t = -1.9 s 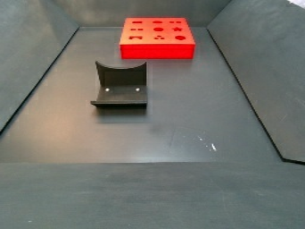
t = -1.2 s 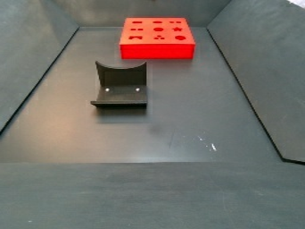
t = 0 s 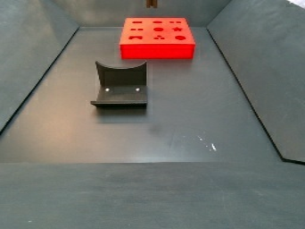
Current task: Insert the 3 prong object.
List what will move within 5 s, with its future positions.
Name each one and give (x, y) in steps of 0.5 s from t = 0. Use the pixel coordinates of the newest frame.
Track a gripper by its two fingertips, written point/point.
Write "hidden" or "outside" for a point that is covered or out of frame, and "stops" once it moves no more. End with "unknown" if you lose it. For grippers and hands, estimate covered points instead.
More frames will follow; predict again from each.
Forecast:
brown three-prong peg: (152, 3) (152, 3) (151, 3) (150, 4) (150, 4) (150, 4) (149, 4) (145, 4) (140, 4) (139, 5) (144, 7)

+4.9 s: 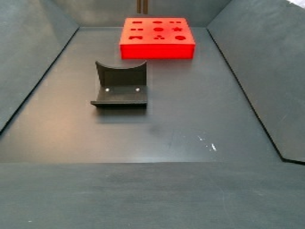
brown three-prong peg: (142, 6) (148, 8) (150, 6) (152, 13) (152, 15) (151, 13) (149, 13) (156, 15) stops
robot gripper: outside outside outside outside (145, 11)/(160, 9) (143, 6)/(160, 5) (140, 7)/(158, 6) (147, 10)/(165, 9) stops

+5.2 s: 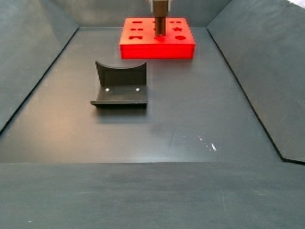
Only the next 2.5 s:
brown three-prong peg: (160, 16) (159, 19) (160, 23) (160, 28) (161, 35) (160, 36)
robot gripper: (152, 12)/(169, 11) (151, 14)/(168, 13) (151, 18)/(168, 17) (152, 24)/(169, 22) (153, 32)/(168, 30) (152, 32)/(168, 31)

